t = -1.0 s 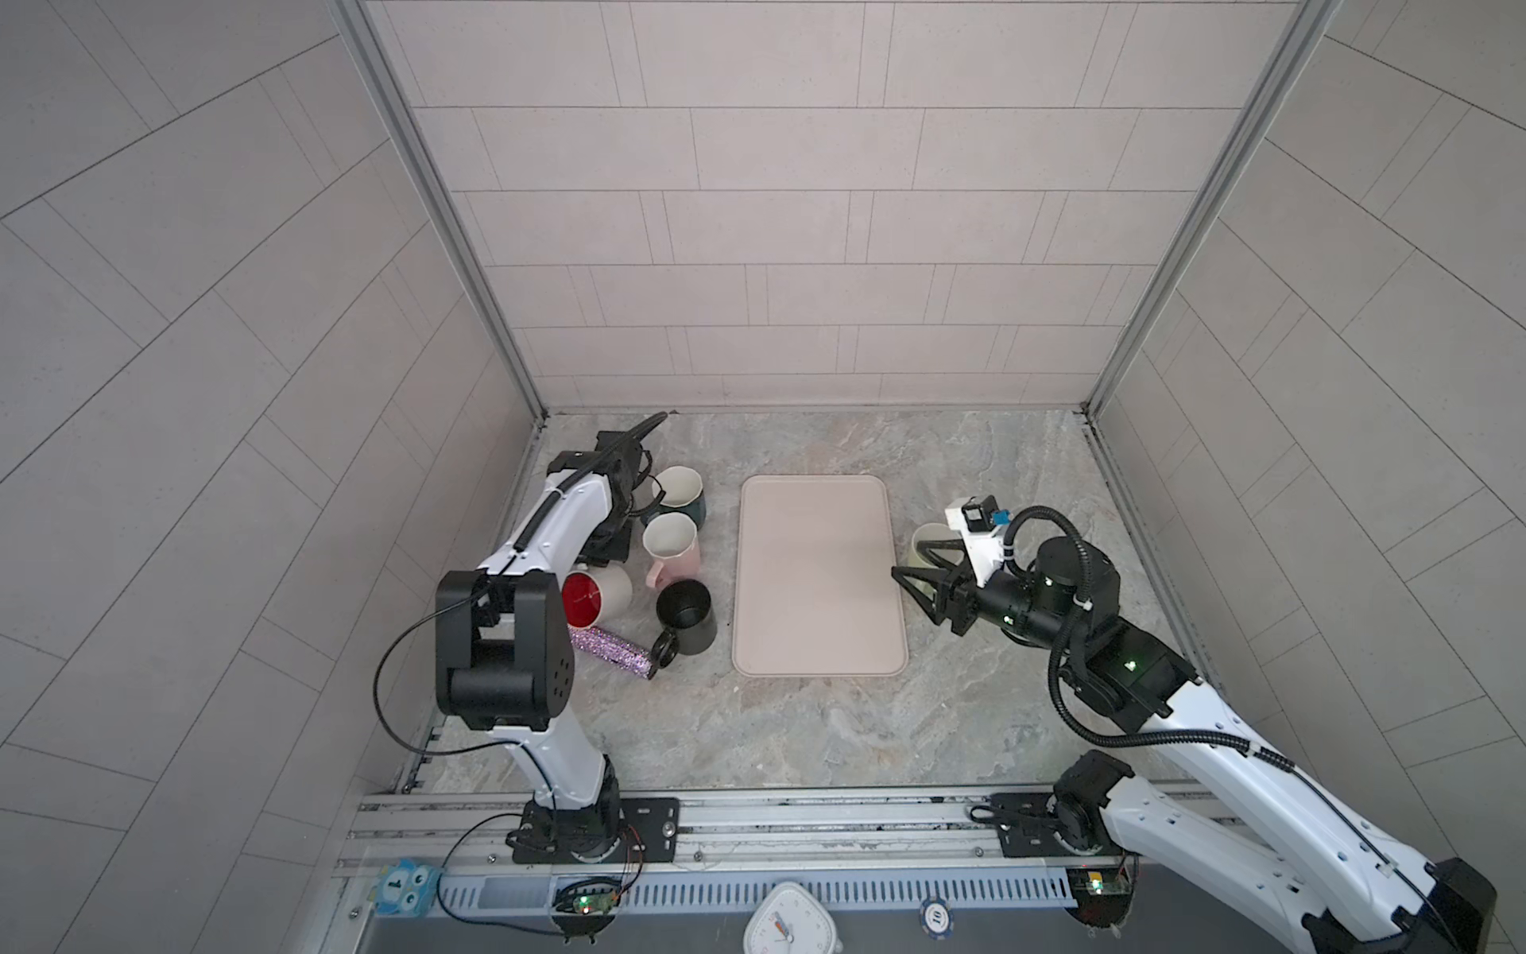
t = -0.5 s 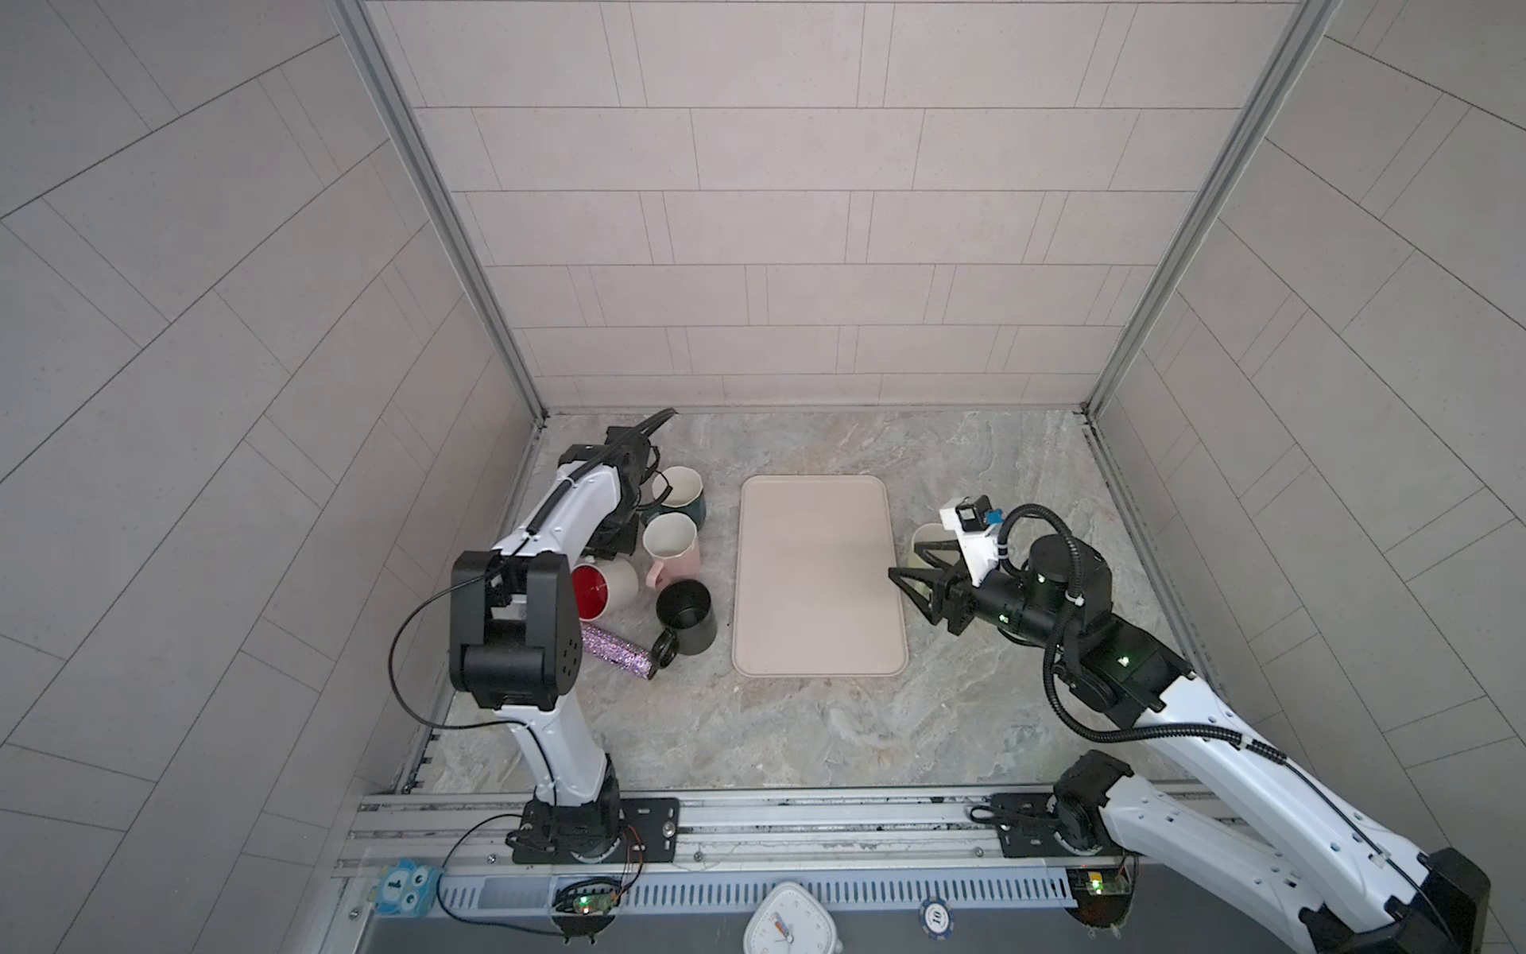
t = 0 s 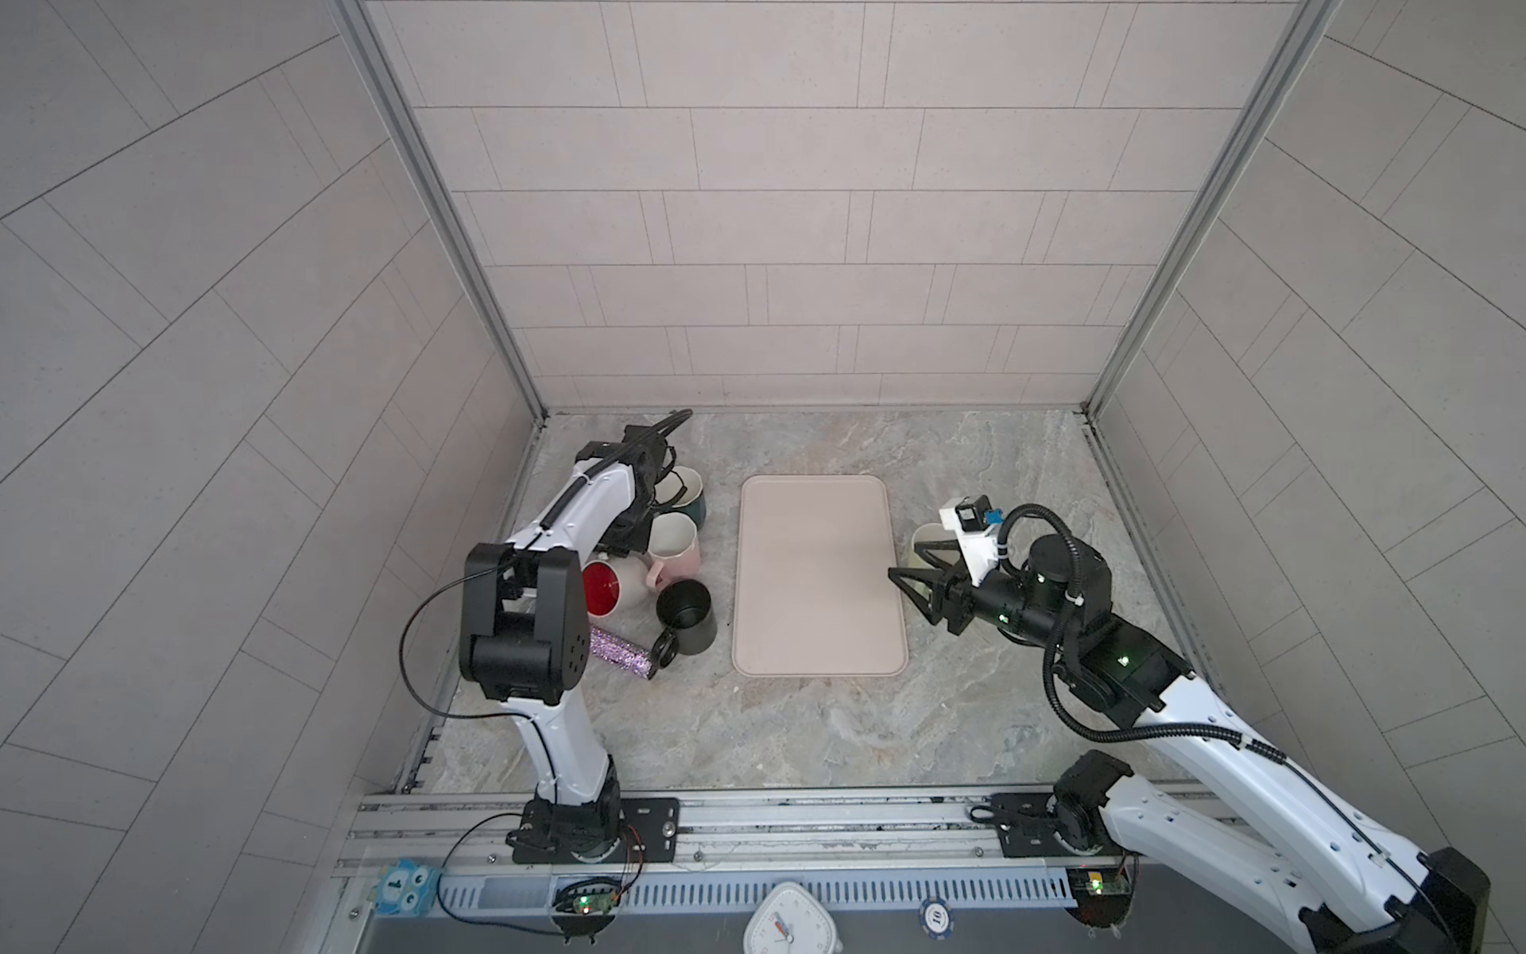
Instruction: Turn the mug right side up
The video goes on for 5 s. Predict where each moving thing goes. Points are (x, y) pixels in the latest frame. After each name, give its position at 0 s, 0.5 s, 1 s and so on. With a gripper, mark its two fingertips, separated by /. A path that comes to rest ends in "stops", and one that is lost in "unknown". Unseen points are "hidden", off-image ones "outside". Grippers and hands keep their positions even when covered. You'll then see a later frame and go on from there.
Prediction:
left gripper: (613, 558)/(634, 556) (621, 553)/(643, 552) (629, 547)/(651, 547) (629, 542)/(656, 542) (596, 544)/(645, 548) (581, 549)/(651, 546) stops
right gripper: (889, 570)/(913, 544) (889, 570)/(913, 544) (888, 572)/(913, 546) (897, 576)/(920, 546) (972, 577)/(981, 533) (1032, 533)/(1094, 545) (1028, 540)/(1092, 556) (1023, 532)/(1087, 549) (1001, 534)/(1069, 543) stops

